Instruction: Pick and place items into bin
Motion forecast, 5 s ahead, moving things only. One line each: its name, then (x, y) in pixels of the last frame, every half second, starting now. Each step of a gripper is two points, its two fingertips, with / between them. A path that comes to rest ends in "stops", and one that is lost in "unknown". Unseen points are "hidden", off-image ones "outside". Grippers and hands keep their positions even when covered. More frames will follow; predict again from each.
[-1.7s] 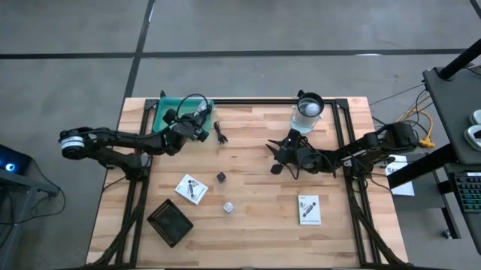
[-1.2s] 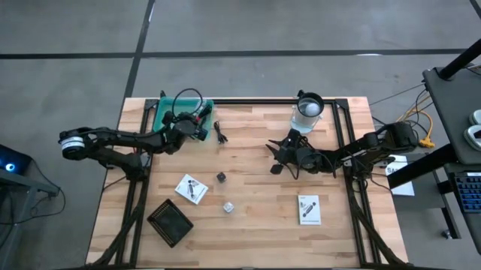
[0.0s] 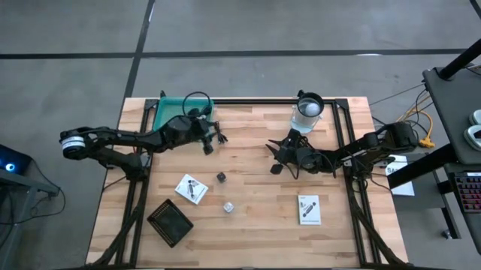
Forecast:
robot's left gripper: (219, 123)/(221, 129) (221, 140)/(221, 146) (231, 139)/(230, 146) (227, 137)/(226, 143) (224, 137)/(223, 142) (221, 138)/(219, 143) (220, 135)/(218, 140) (216, 133)/(214, 138) (215, 133)/(213, 138) (220, 132)/(218, 137) (226, 135)/(224, 140)

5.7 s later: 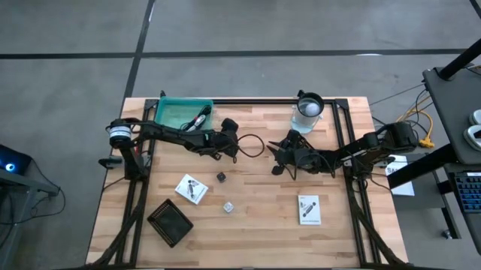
black coiled cable: hidden hidden hidden hidden (222, 128) (222, 124) (214, 115) (197, 113) (186, 114) hidden hidden
robot's left gripper: (233, 133)/(230, 138) (232, 136)/(230, 141) (231, 134)/(228, 139) (231, 137)/(230, 140) (230, 136)/(230, 137) (231, 131)/(231, 132) (225, 120)/(225, 121) (210, 119)/(210, 120) (200, 116)/(200, 119) (201, 113)/(202, 119) (230, 137)/(229, 144)

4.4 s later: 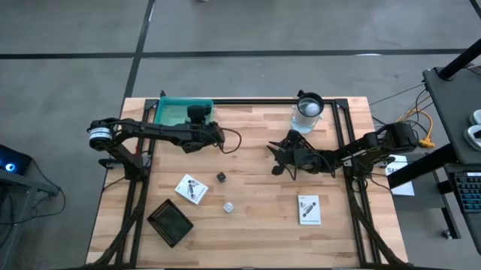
robot's left gripper: (201, 114)/(201, 119) (226, 130)/(226, 136) (237, 154)/(234, 161) (237, 156)/(232, 168) (231, 170)/(225, 180) (226, 169)/(221, 180) (225, 170)/(219, 181) (226, 172)/(220, 182) stops

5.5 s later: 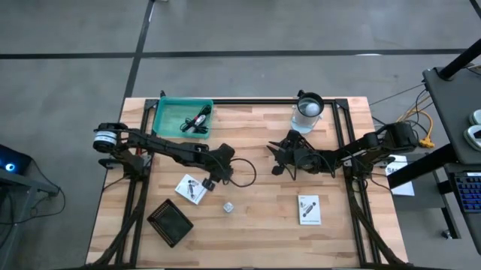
black charger cube: hidden (243, 159) (249, 152) (252, 147) (253, 142) (255, 137) (256, 137) (256, 137) (262, 134) (274, 130) (283, 131)
robot's left gripper: (231, 170)/(228, 176) (247, 158)/(245, 165) (250, 150)/(249, 157) (255, 142)/(253, 149) (256, 131)/(256, 138) (256, 131)/(255, 138) (257, 134)/(255, 141) (257, 134)/(255, 142) (252, 130)/(250, 143) (241, 132)/(241, 145) (237, 129)/(238, 142)
robot's right gripper: (267, 145)/(268, 142) (267, 145)/(268, 143) (261, 164)/(262, 158) (261, 154)/(261, 148) (257, 142)/(258, 136) (257, 140)/(258, 134) (256, 140)/(258, 135) (257, 139)/(258, 135) (264, 133)/(266, 129) (276, 131)/(279, 127) (283, 135)/(287, 131)

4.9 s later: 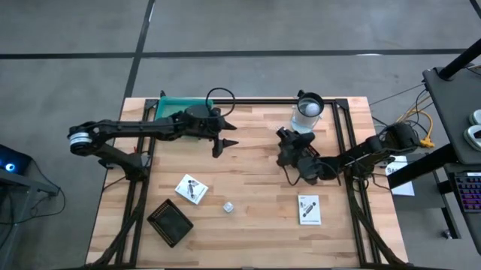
black charger cube: (282, 132) (286, 129) (277, 146) (292, 147) (295, 148) hidden hidden hidden hidden hidden hidden
robot's left gripper: (236, 128)/(237, 141) (238, 131)/(239, 143) (237, 130)/(239, 142) (237, 129)/(239, 142) (237, 130)/(239, 142) (236, 131)/(238, 143) (240, 143)/(240, 155) (241, 178)/(235, 191) (231, 200)/(221, 211) (235, 199)/(226, 211) (234, 203)/(226, 213)
robot's right gripper: (282, 134)/(285, 130) (285, 132)/(290, 128) (275, 150)/(278, 144) (291, 151)/(295, 146) (294, 148)/(298, 143) stops

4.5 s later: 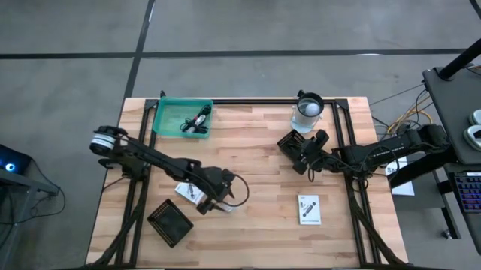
white and blue charger cube: (228, 207) (228, 207) (230, 206) (238, 190) (254, 156) (257, 145) (257, 143) (257, 144) (257, 146) (257, 145) (266, 134)
robot's left gripper: (235, 199)/(226, 211) (234, 203)/(226, 213) (235, 205)/(228, 213) (244, 195)/(240, 201) (260, 152)/(261, 159) (260, 141)/(260, 148) (260, 140)/(260, 147) (260, 141)/(260, 148) (261, 143)/(261, 150) (261, 143)/(261, 150) (260, 137)/(259, 152)
robot's right gripper: (293, 148)/(298, 140) (293, 148)/(298, 140) (293, 148)/(298, 140) (291, 144)/(297, 136) (281, 147)/(286, 138) (272, 155)/(277, 149) (260, 153)/(264, 148) (258, 148)/(262, 144) (257, 147)/(261, 142) (256, 147)/(259, 143) (264, 136)/(267, 132)

